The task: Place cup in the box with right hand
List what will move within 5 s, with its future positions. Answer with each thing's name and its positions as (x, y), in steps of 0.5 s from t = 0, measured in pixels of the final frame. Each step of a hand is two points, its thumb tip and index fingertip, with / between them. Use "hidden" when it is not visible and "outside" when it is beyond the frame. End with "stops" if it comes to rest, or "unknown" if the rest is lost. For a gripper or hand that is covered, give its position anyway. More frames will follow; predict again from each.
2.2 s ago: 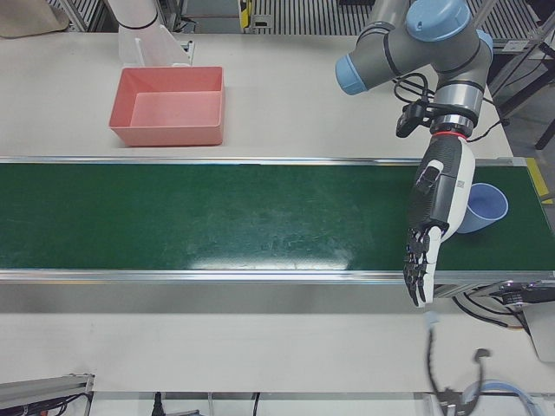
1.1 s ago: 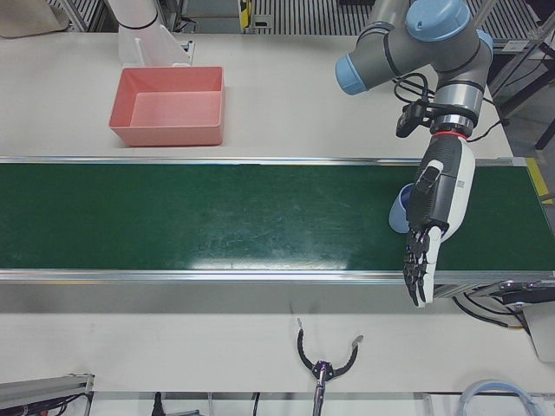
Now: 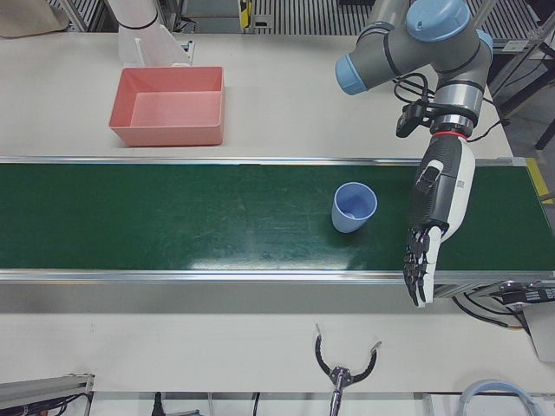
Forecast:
blue plastic cup: (353, 207) (323, 207) (293, 206) (264, 206) (232, 206) (200, 206) (169, 206) (137, 206) (106, 205) (76, 205) (46, 205)

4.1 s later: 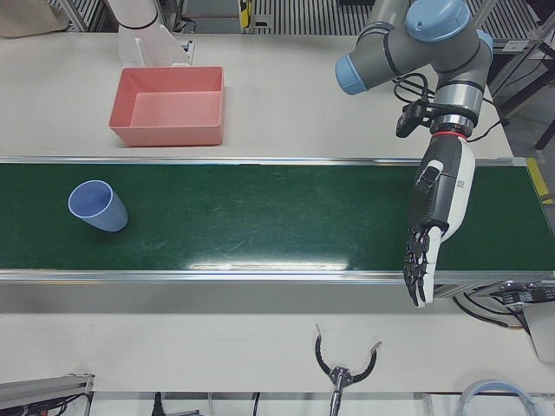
blue plastic cup: (98, 205) (69, 205) (39, 205) (12, 205) hidden hidden hidden hidden hidden hidden hidden

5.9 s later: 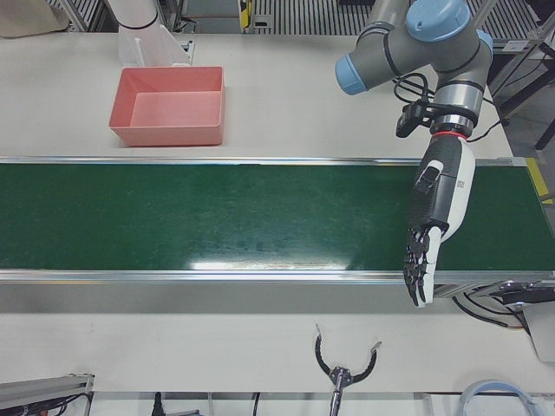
blue plastic cup: hidden hidden hidden (75, 65) (94, 76) (126, 93) (158, 111) (177, 113) (190, 109) (190, 109) (188, 116)
left robot hand: outside outside outside (63, 52)/(86, 61) (73, 47)/(95, 64) (88, 40)/(110, 69) (103, 33)/(125, 74) outside outside outside outside

